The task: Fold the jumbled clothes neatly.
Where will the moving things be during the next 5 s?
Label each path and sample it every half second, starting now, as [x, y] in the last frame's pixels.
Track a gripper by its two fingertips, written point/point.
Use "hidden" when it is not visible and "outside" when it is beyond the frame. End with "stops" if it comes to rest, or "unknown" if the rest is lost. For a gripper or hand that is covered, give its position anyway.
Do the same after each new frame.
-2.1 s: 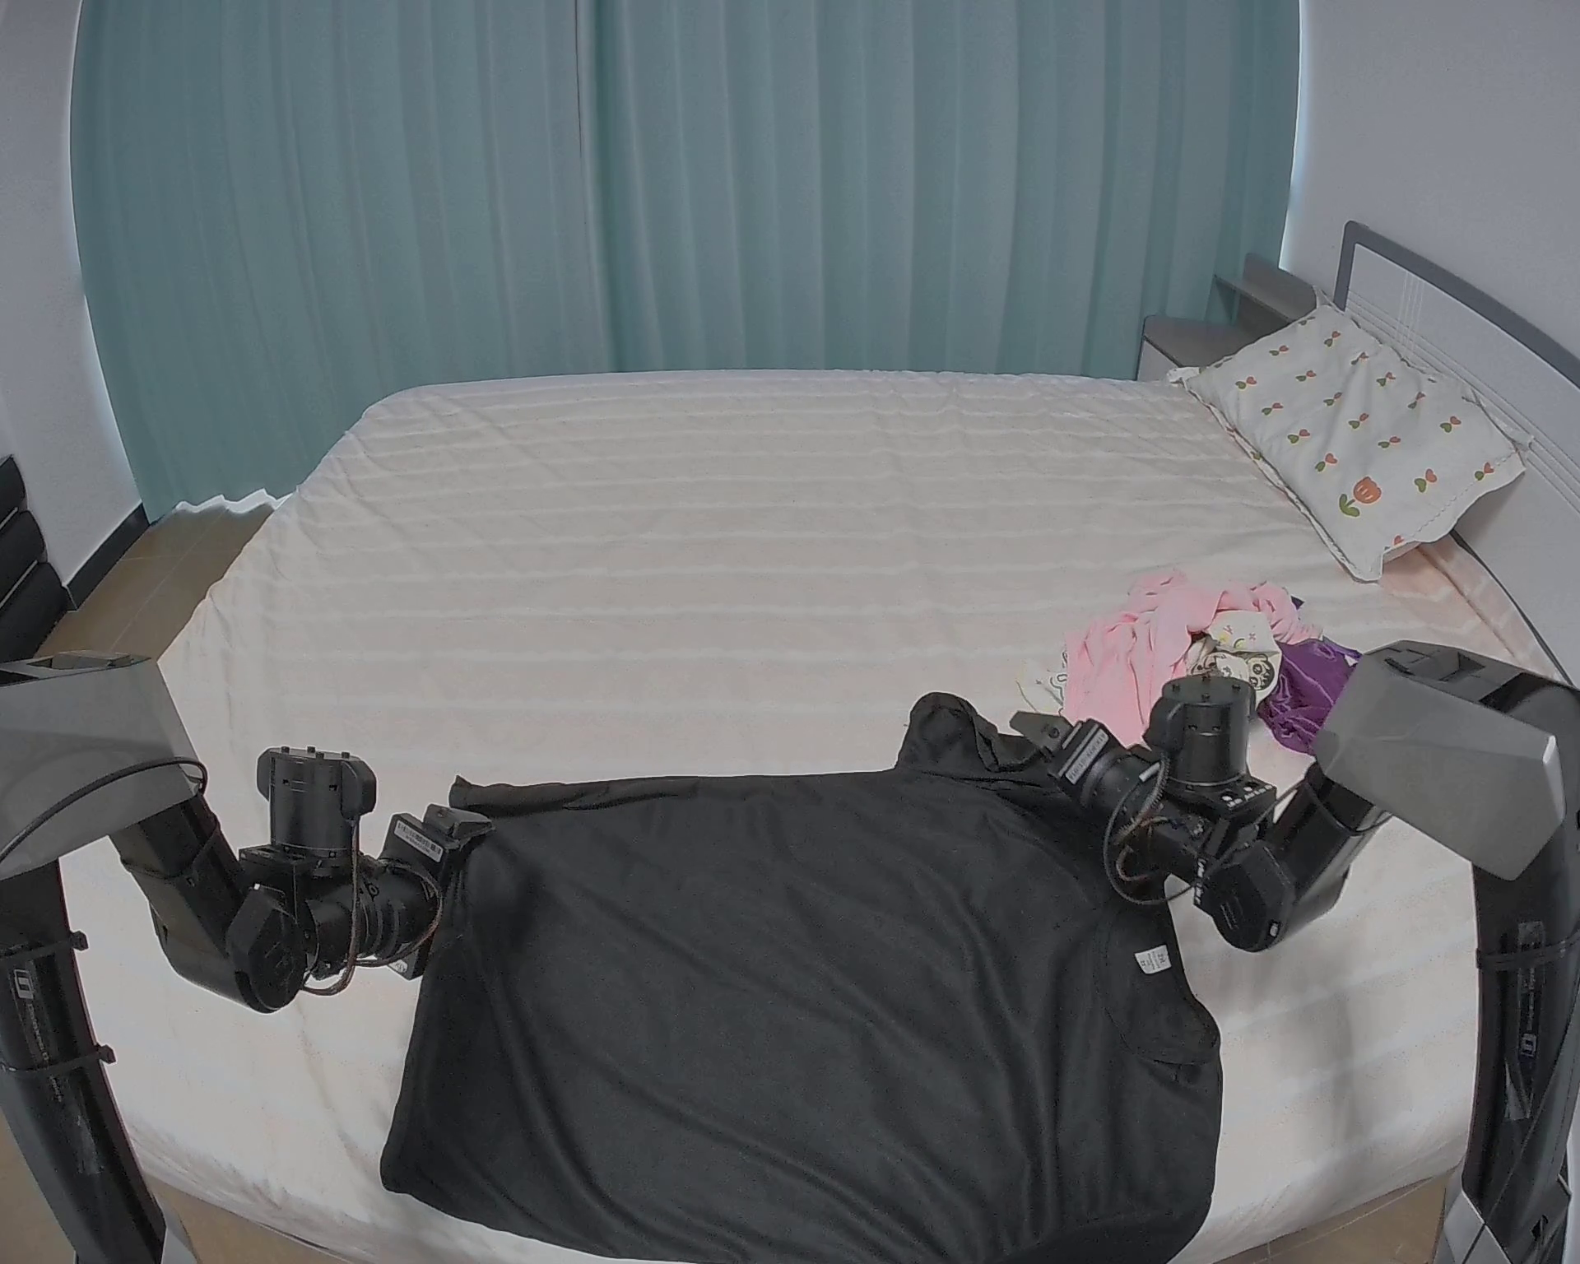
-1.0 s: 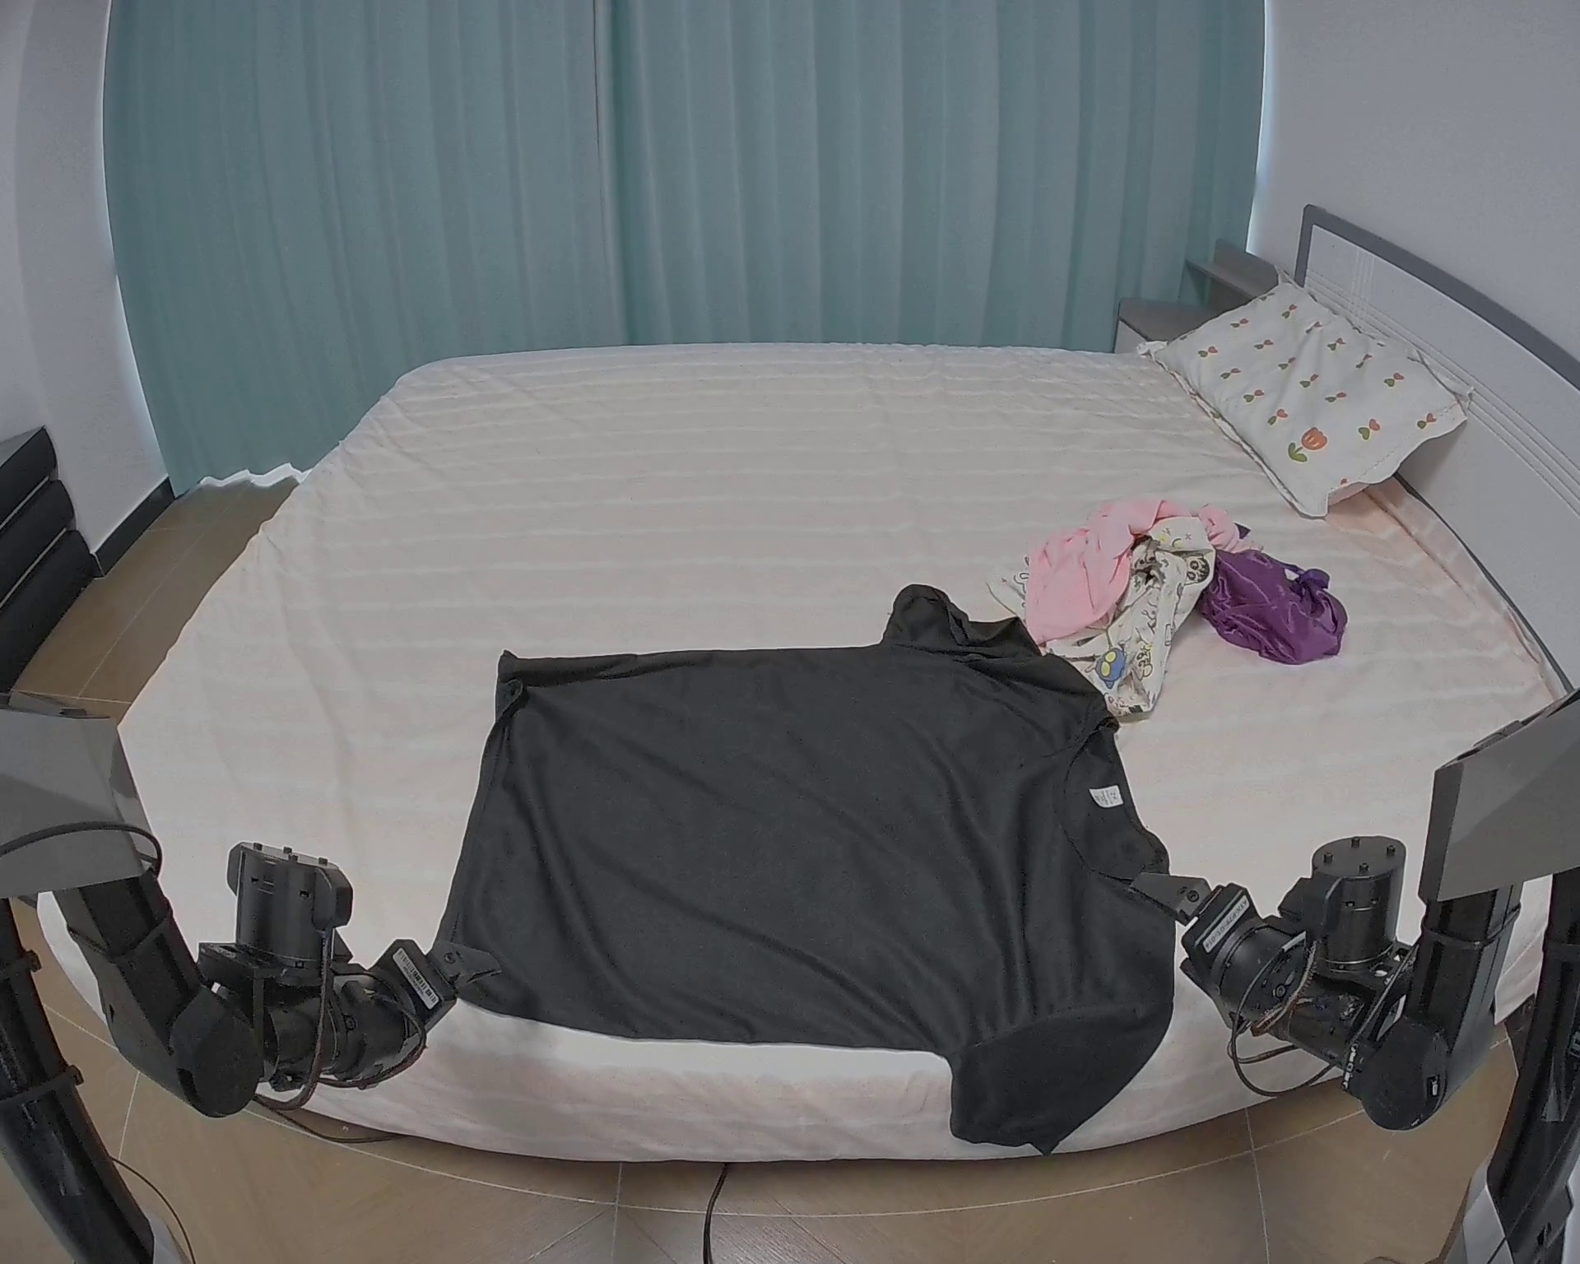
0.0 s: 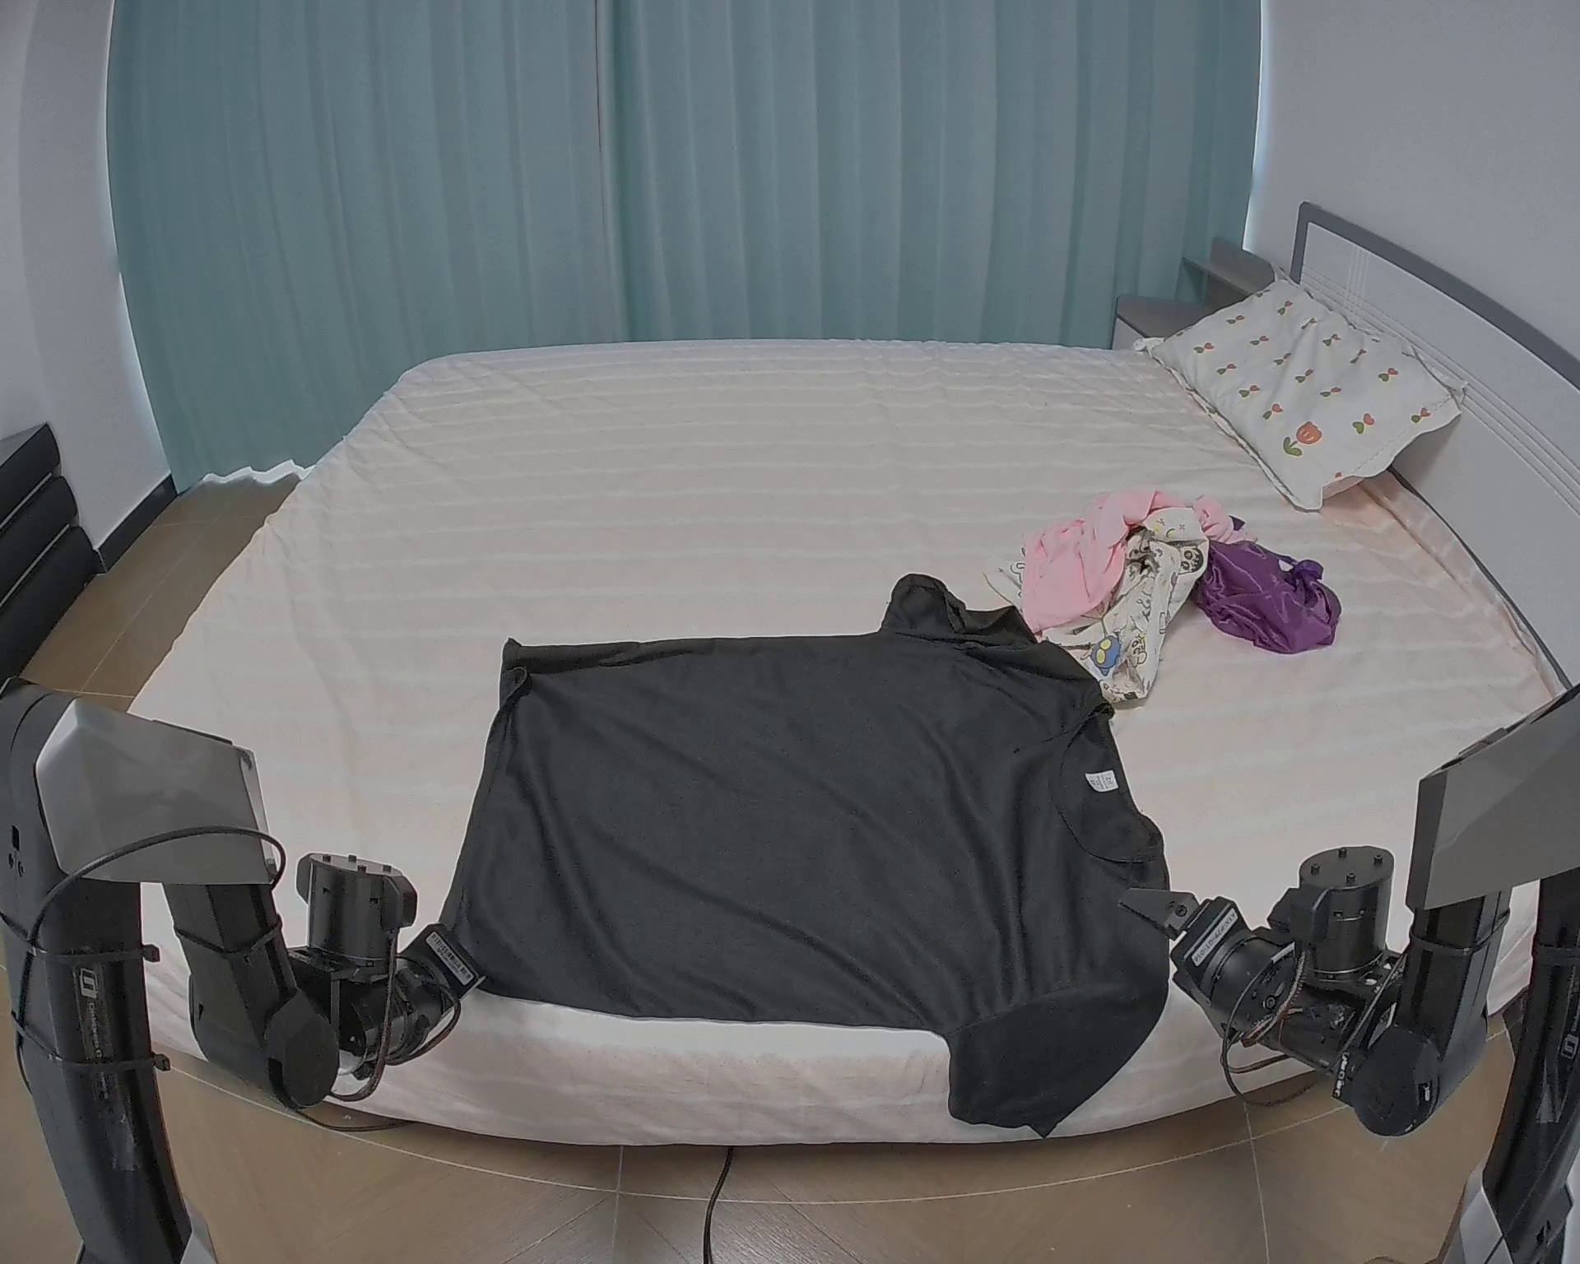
black T-shirt: [822, 844] [820, 845] [819, 846] [817, 847] [817, 839] [802, 815] stops
robot's left gripper: [452, 980]/[465, 966] [434, 1013]/[438, 1009] [428, 1000]/[431, 996] stops
robot's right gripper: [1130, 896]/[1178, 972] [1139, 916]/[1190, 987] [1115, 933]/[1174, 987] [1107, 913]/[1168, 955] [1137, 860]/[1140, 863] [1112, 779]/[1127, 789] [1112, 789]/[1174, 835] [1084, 918]/[1150, 967] [1046, 976]/[1117, 1016] [1034, 998]/[1093, 1027] [1102, 1024]/[1105, 1026]

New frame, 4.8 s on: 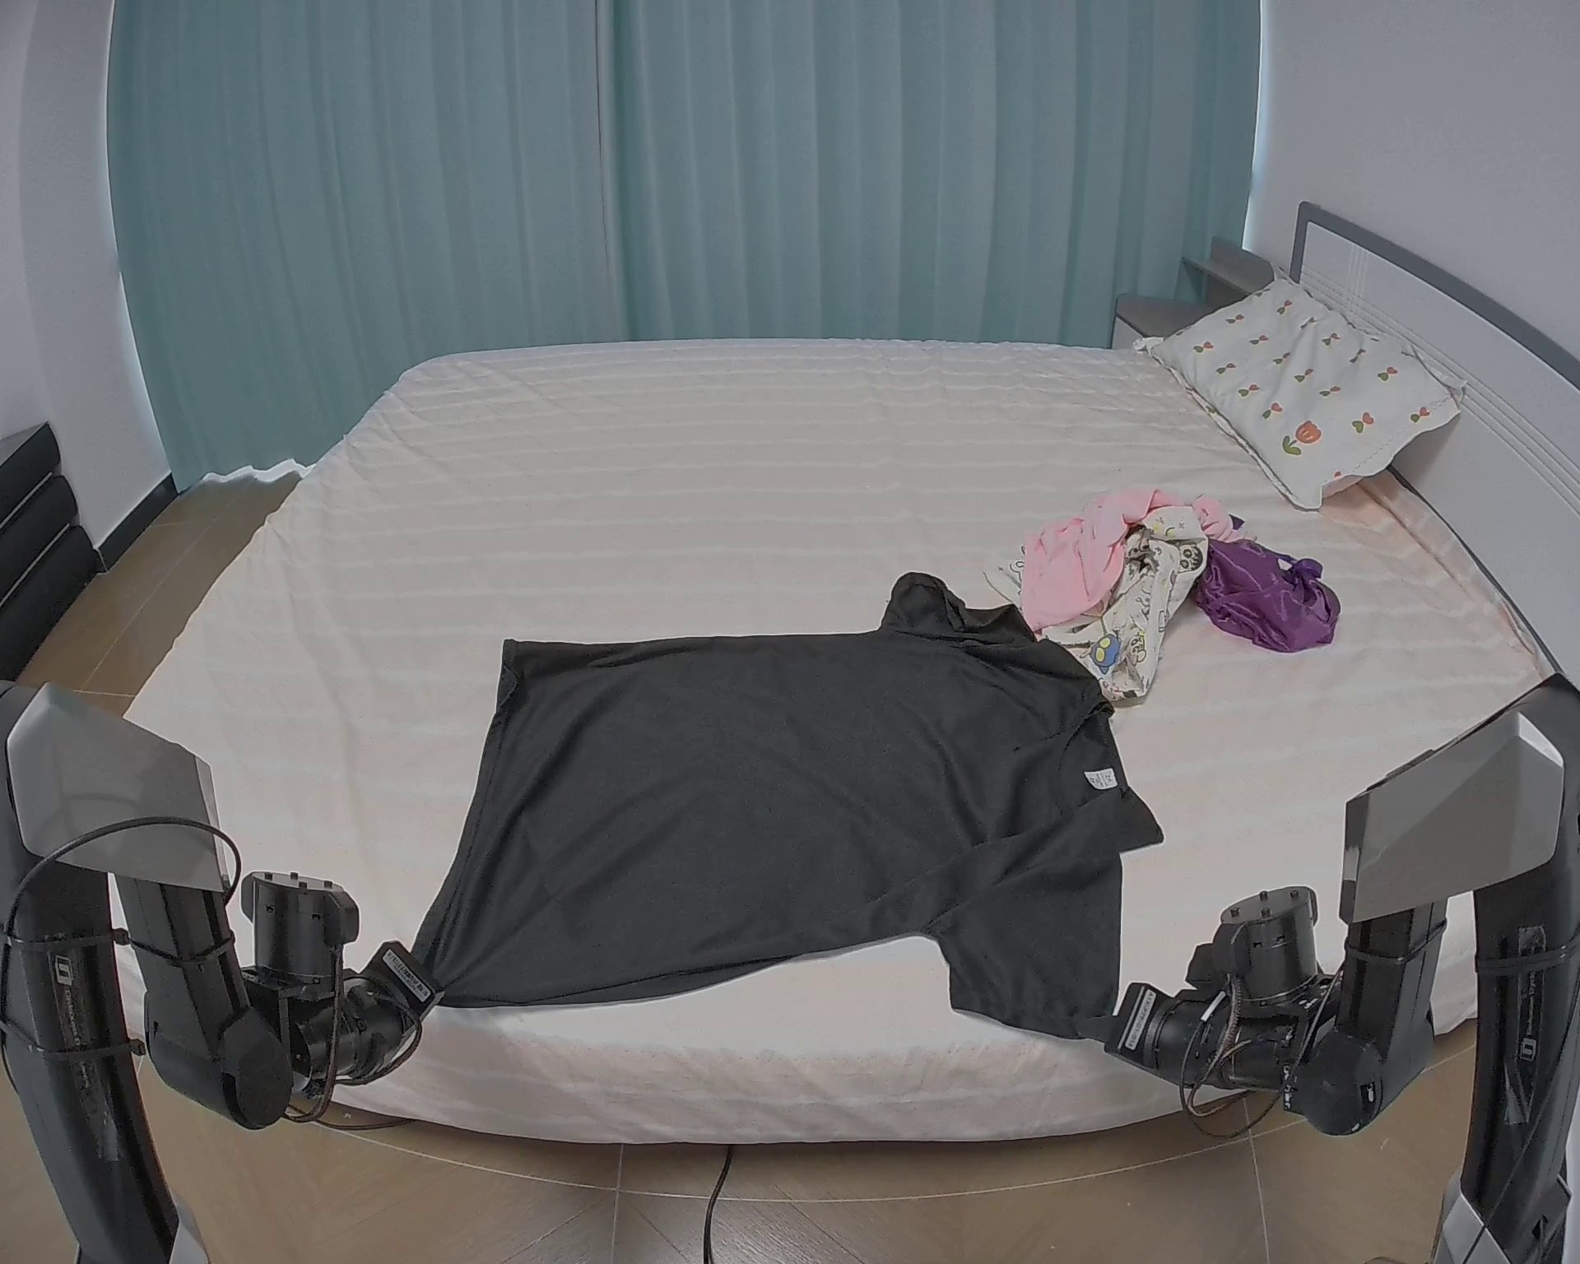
black T-shirt: [805, 815] [810, 829] [810, 839] [810, 843] [810, 846] [810, 849] [813, 833] [811, 825] stops
robot's left gripper: [427, 996]/[430, 992] [424, 995]/[427, 991] [400, 1001]/[404, 998] [399, 1049]/[404, 1046] [411, 1123]/[417, 1122] [402, 997]/[408, 994] [403, 861]/[408, 858] [420, 847]/[425, 844] [428, 846]/[433, 843] [440, 845]/[444, 842] [418, 864]/[491, 817]
robot's right gripper: [1084, 1025]/[1088, 1027] [1142, 1022]/[1145, 1025] [1193, 1030]/[1196, 1032] [1227, 1042]/[1230, 1043] [1235, 1057]/[1239, 1058] [1234, 953]/[1237, 953] [1207, 850]/[1211, 851] [1170, 789]/[1174, 790] [1143, 750]/[1147, 752] [1111, 742]/[1116, 743] [1069, 740]/[1111, 760]

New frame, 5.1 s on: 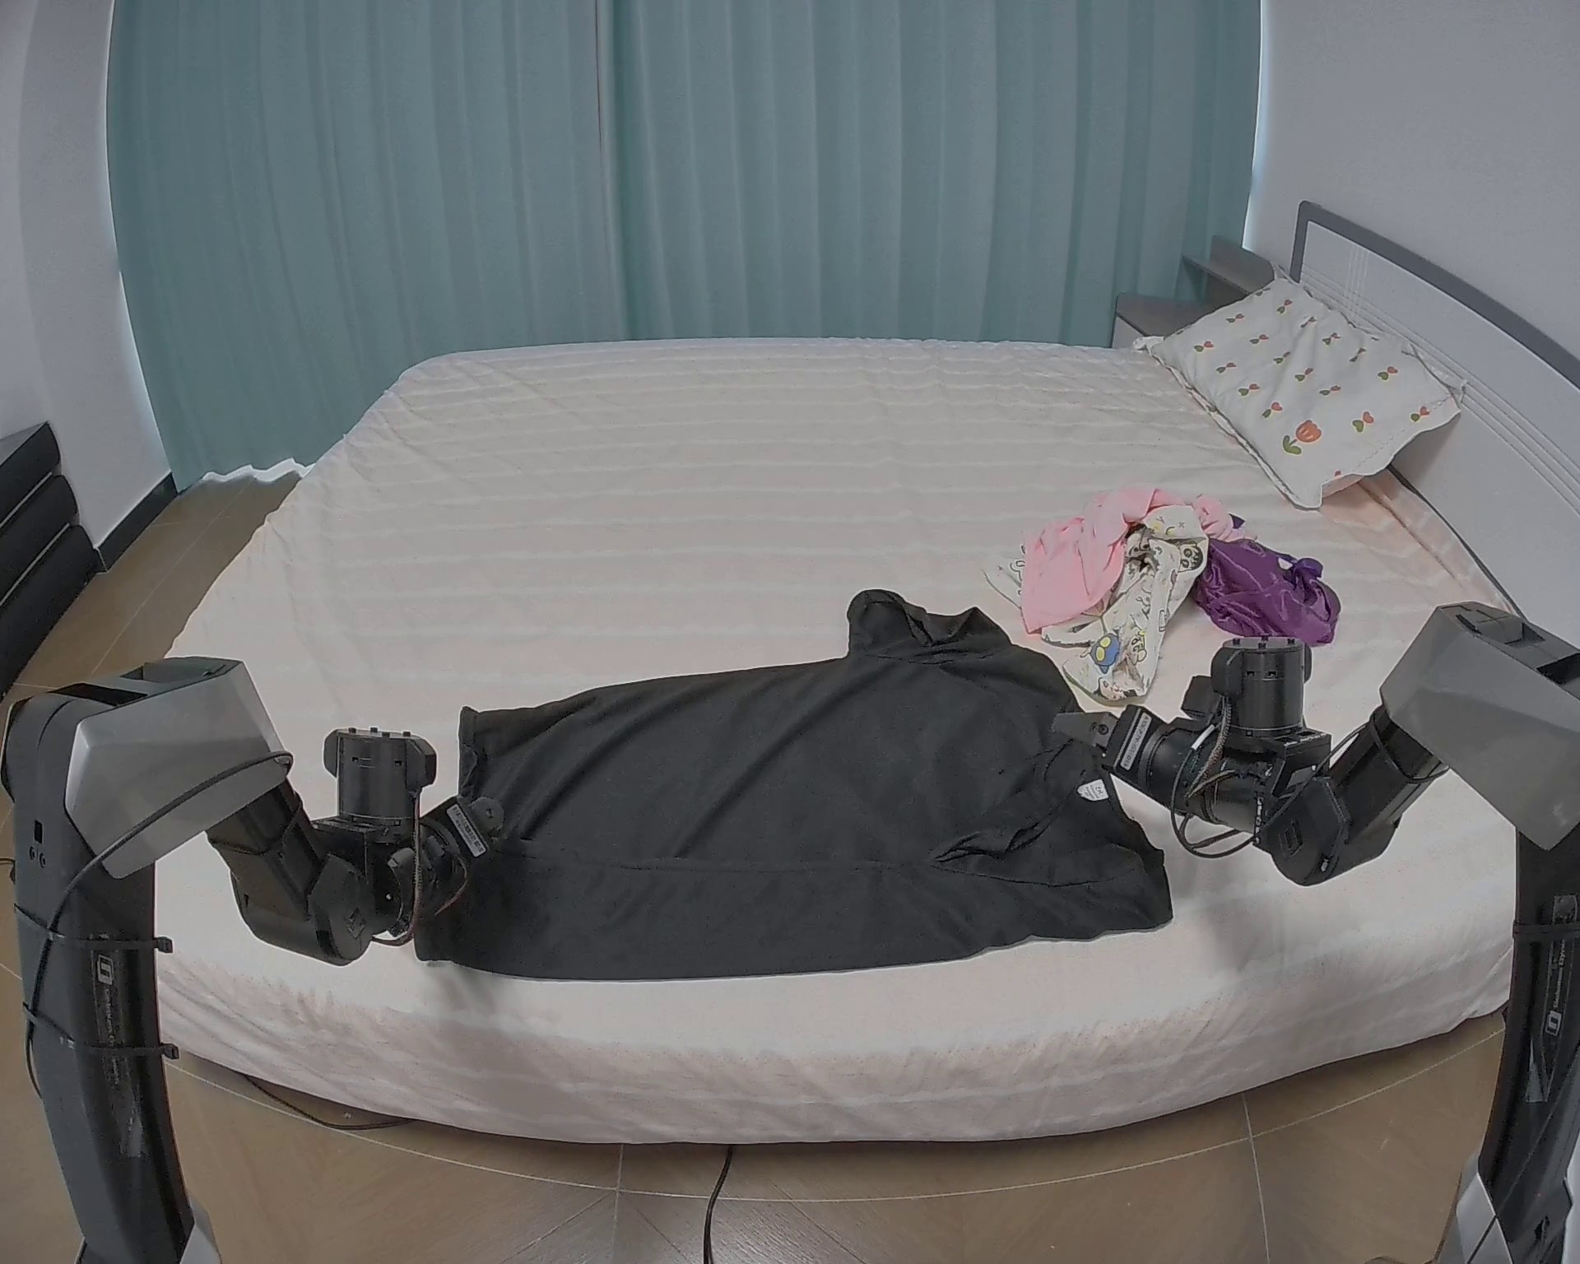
black T-shirt: [802, 817] [802, 817] [804, 869] [805, 894] stops
robot's left gripper: [411, 865]/[491, 812] [381, 889]/[450, 817] [403, 937]/[457, 848] [412, 954]/[461, 862] [418, 965]/[467, 874] [412, 958]/[461, 866] stops
robot's right gripper: [1061, 723]/[1123, 762] [1102, 715]/[1147, 802] [1102, 739]/[1136, 834] [1048, 801]/[1101, 880] [1040, 827]/[1096, 899] [1062, 853]/[1079, 873] [1084, 859]/[1087, 863] [1111, 871]/[1114, 874] [1133, 917]/[1137, 920] [1122, 985]/[1147, 990] [1085, 948]/[1171, 979]

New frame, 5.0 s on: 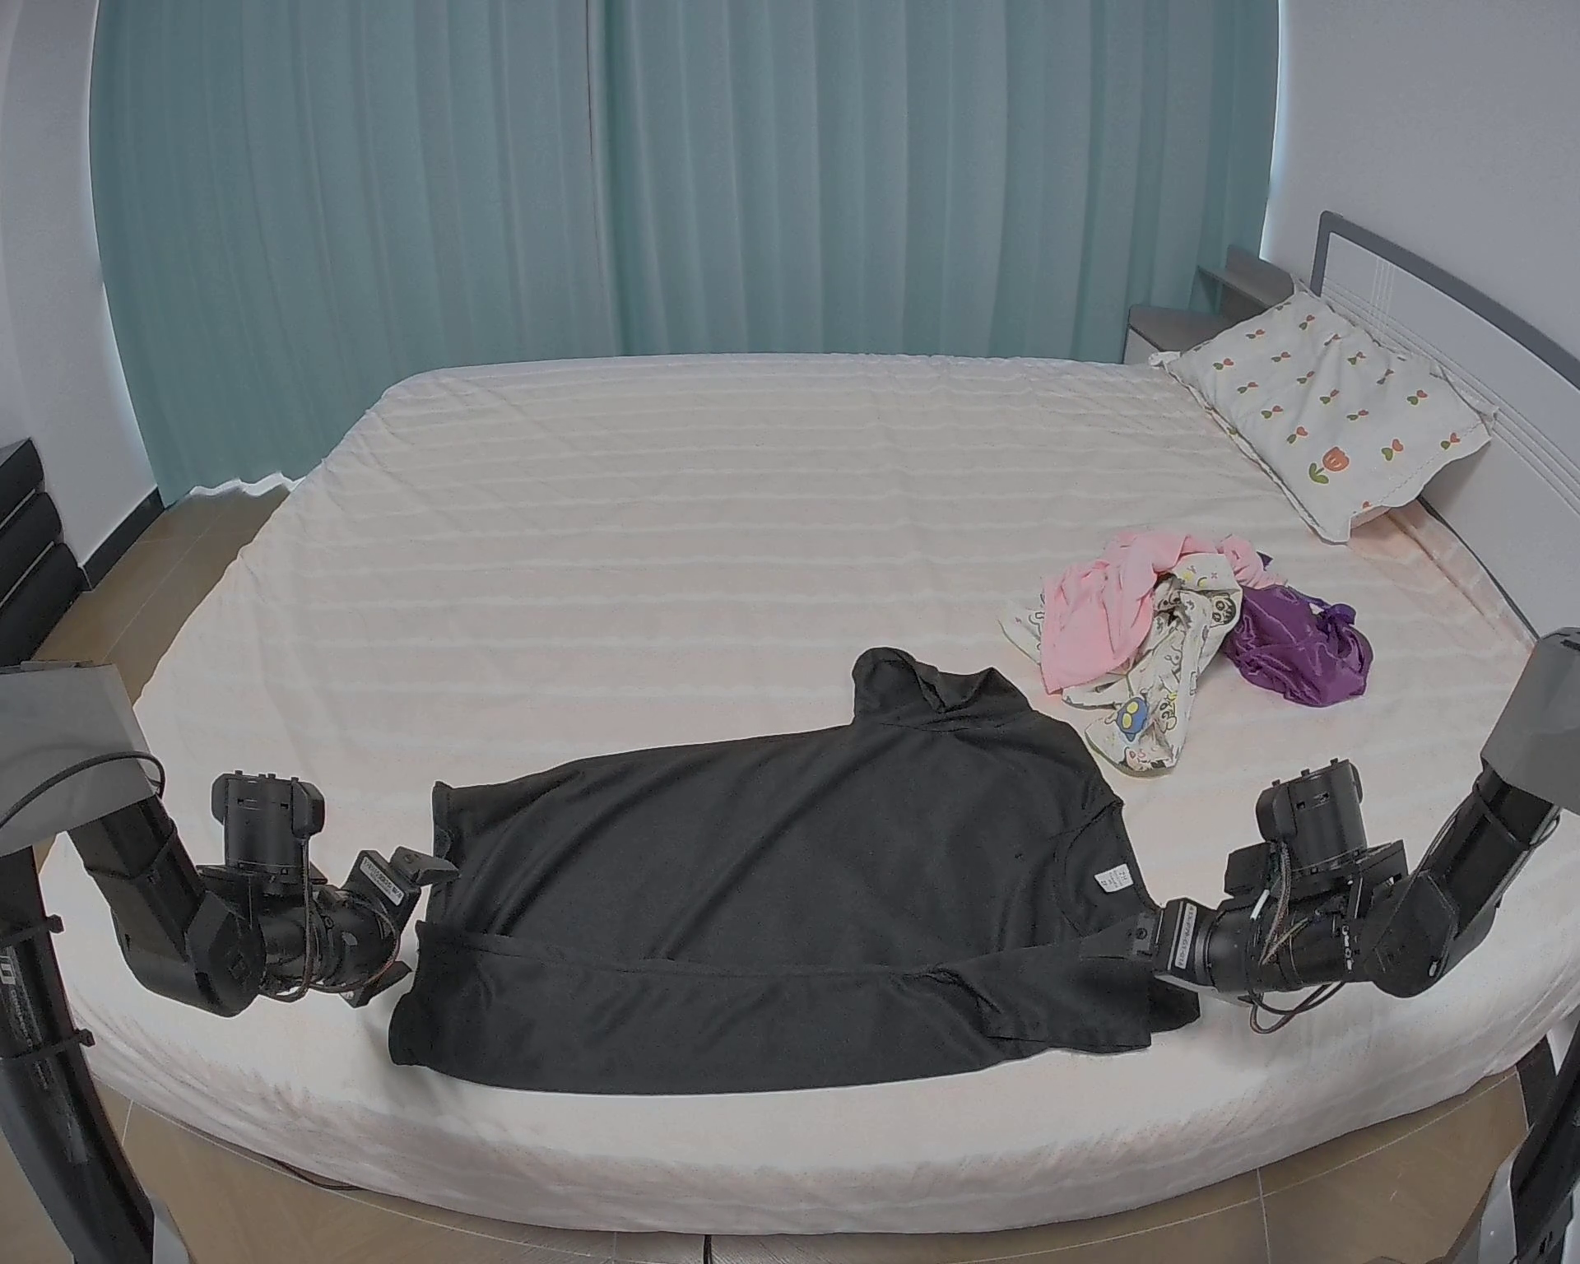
robot's left gripper: [405, 964]/[451, 873] [405, 964]/[452, 873] [406, 964]/[452, 874] [406, 965]/[453, 874] [404, 964]/[451, 874] [403, 945]/[459, 866] [411, 947]/[463, 890] [429, 930]/[433, 925] stops
robot's right gripper: [1085, 948]/[1171, 979] [1079, 910]/[1150, 952] [1095, 929]/[1121, 944] [1127, 893]/[1130, 895] [1103, 879]/[1156, 926] [1104, 873]/[1159, 927] [1106, 864]/[1161, 916] [1105, 855]/[1162, 904] [1073, 876]/[1136, 907] [1112, 896]/[1116, 898] [1129, 870]/[1133, 872]

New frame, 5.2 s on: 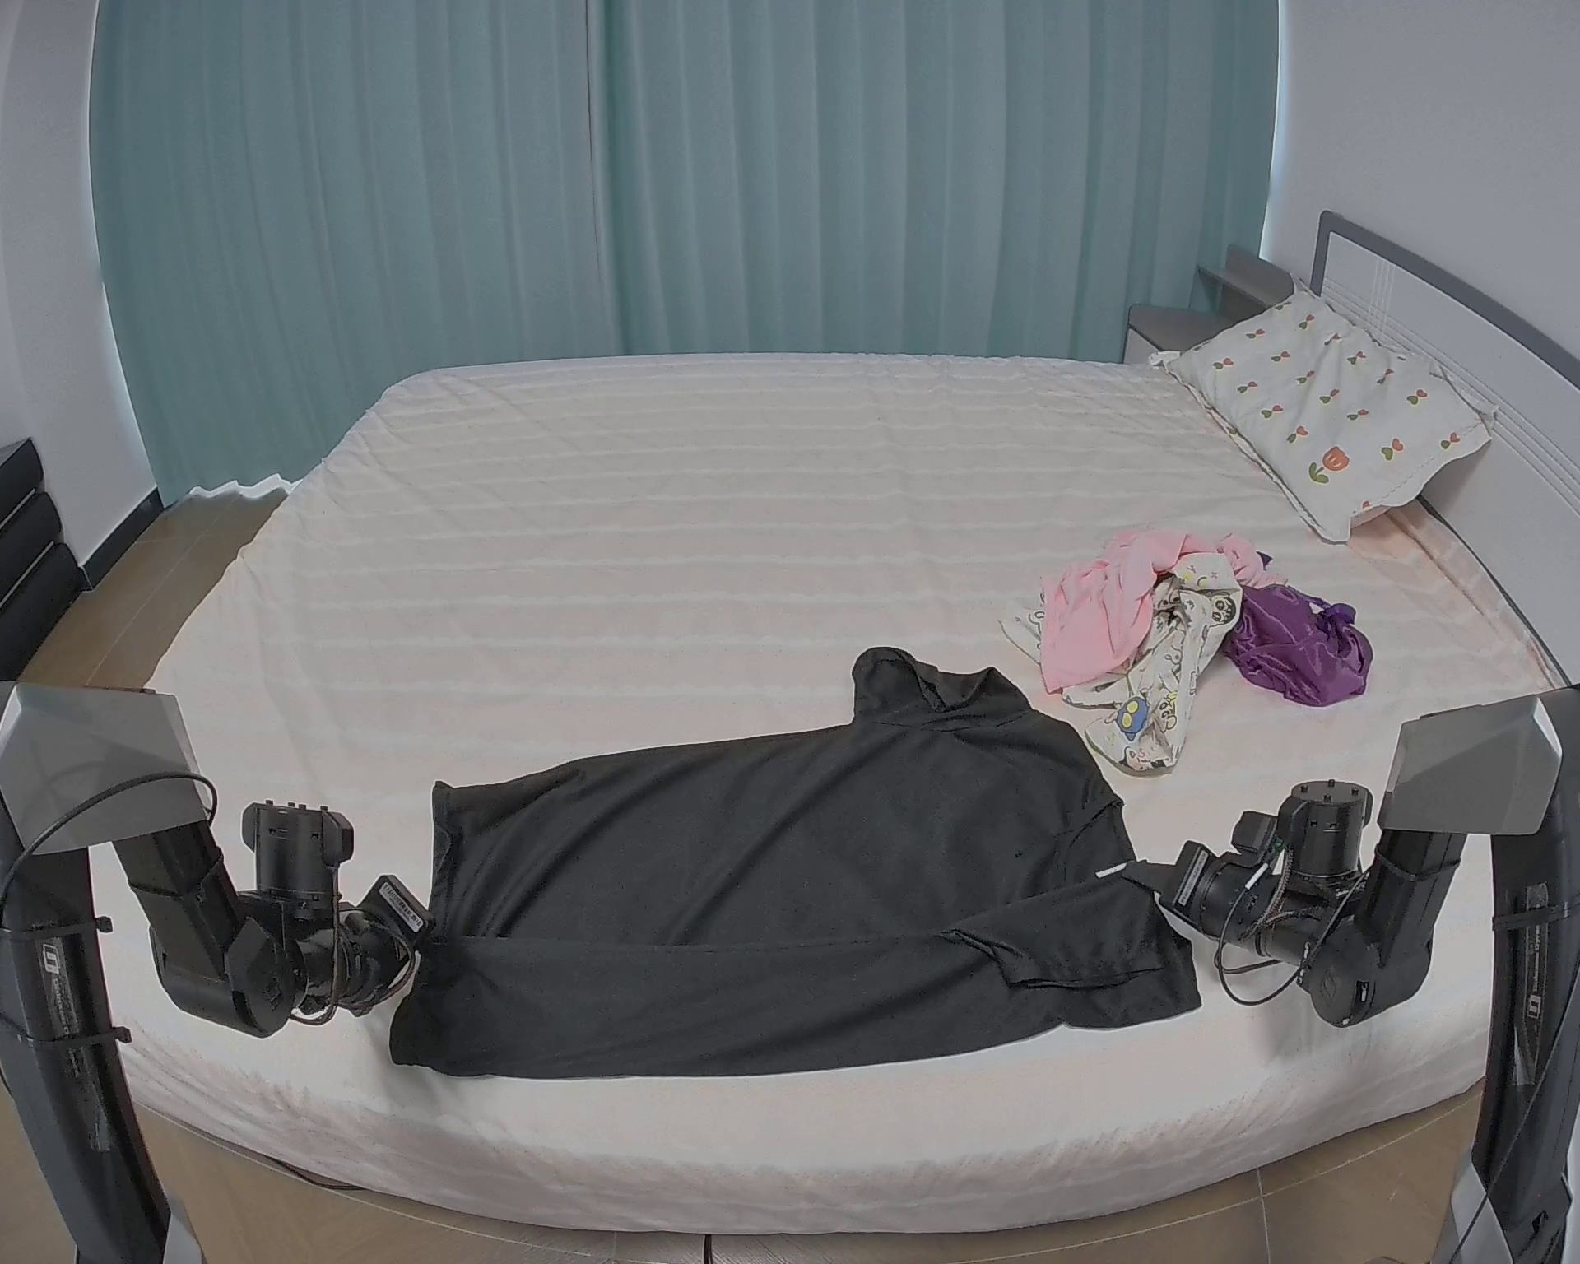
black T-shirt: [805, 896] [805, 894] [805, 894] [805, 895] [805, 911] [805, 962] stops
robot's left gripper: [420, 937]/[424, 932] [412, 929]/[416, 925] [411, 948]/[426, 931] [385, 964]/[441, 889] [378, 942]/[423, 857] [376, 937]/[421, 853] [384, 901]/[431, 818] [386, 874]/[447, 809] [418, 863]/[443, 837] [398, 831]/[401, 827] [404, 828]/[407, 824]
robot's right gripper: [1132, 866]/[1135, 868] [1121, 853]/[1124, 855] [1104, 858]/[1117, 866] [1115, 820]/[1159, 870] [1130, 807]/[1170, 864] [1128, 809]/[1168, 865] [1121, 812]/[1161, 867] [1119, 812]/[1160, 868] [1117, 816]/[1159, 870] [1082, 774]/[1136, 812] [1029, 723]/[1098, 751]

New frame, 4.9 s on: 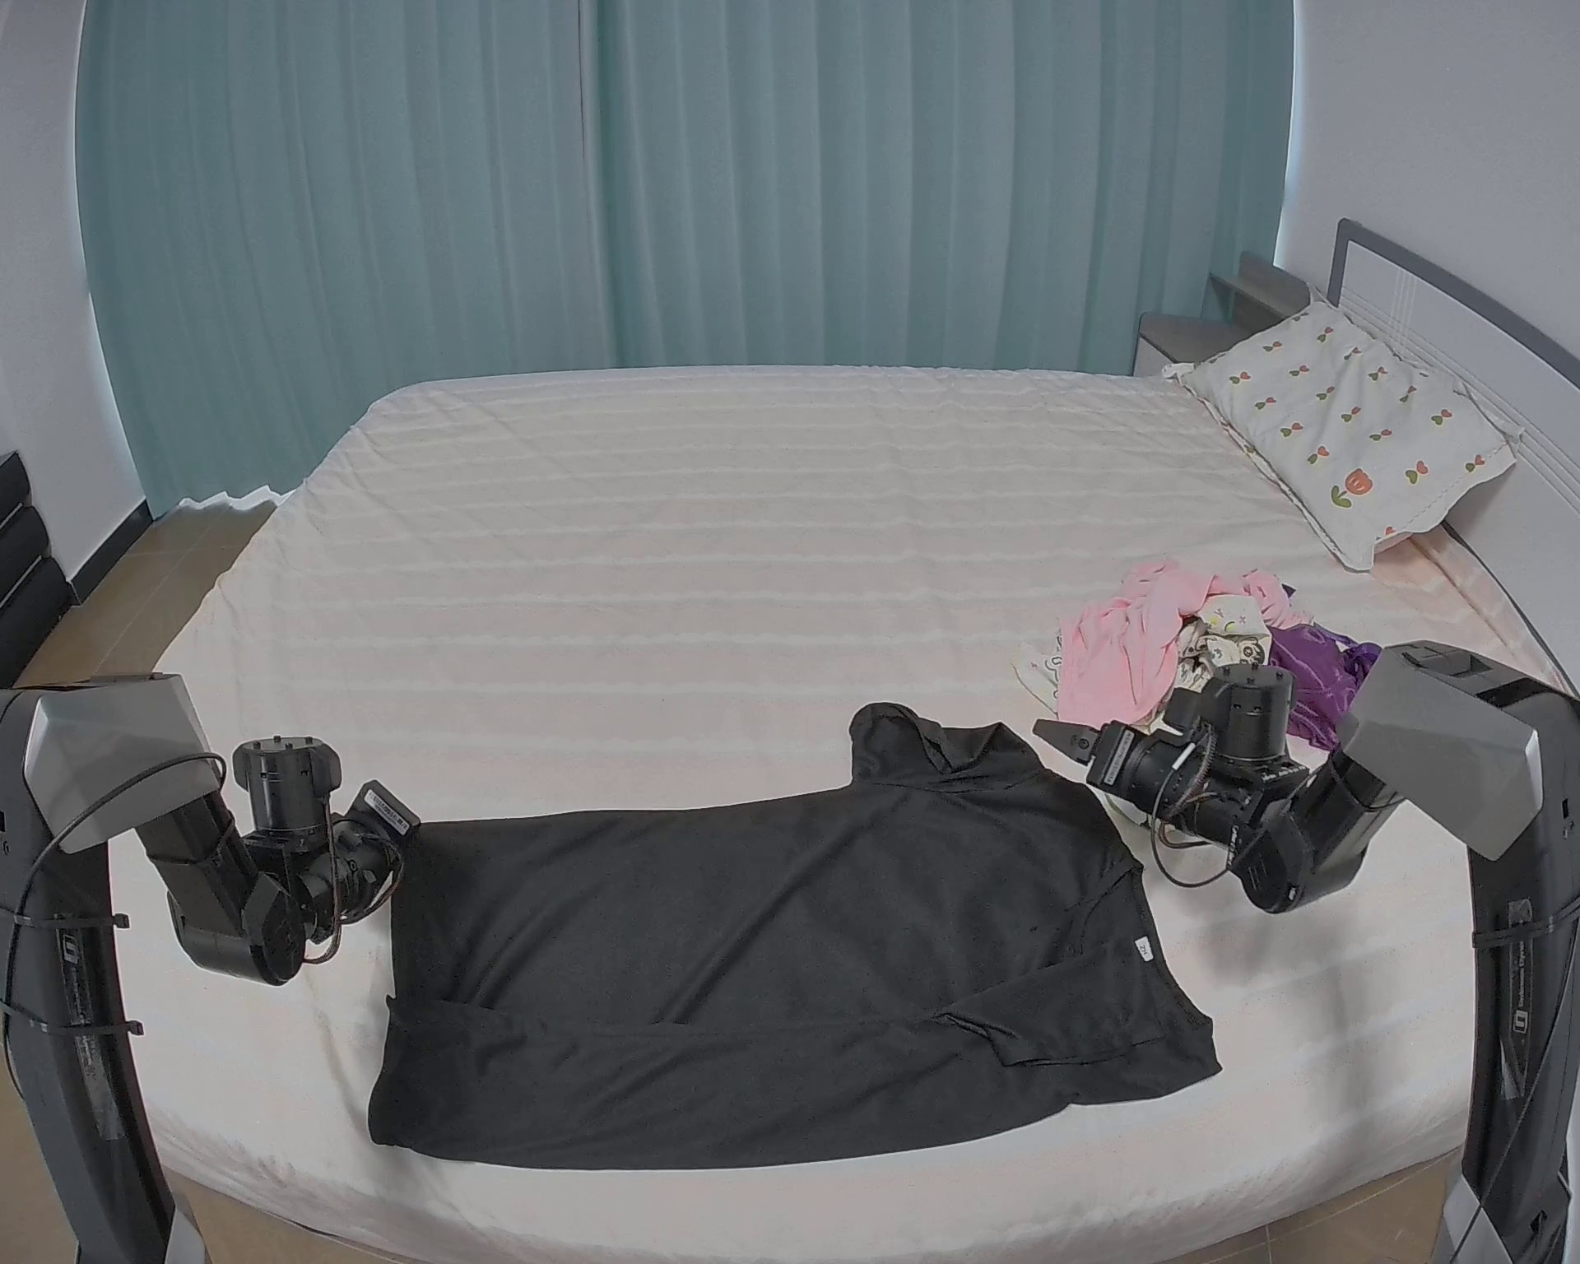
robot's left gripper: [402, 827]/[405, 823] [406, 837]/[409, 832] [406, 841]/[408, 837] [403, 833]/[406, 828] [393, 809]/[396, 805] [392, 806]/[394, 802] [382, 807]/[384, 802] [366, 796]/[368, 791] [363, 796]/[365, 792] [360, 810]/[363, 805] [358, 810]/[361, 806]
robot's right gripper: [1042, 725]/[1108, 757] [998, 727]/[1070, 755] [1022, 755]/[1031, 759] [1053, 705]/[1056, 708] [1060, 698]/[1065, 700] [1065, 684]/[1069, 686] [1075, 695]/[1079, 697] [1060, 702]/[1064, 704] [1069, 700]/[1073, 702] [1097, 731]/[1101, 733] [1107, 754]/[1112, 756]

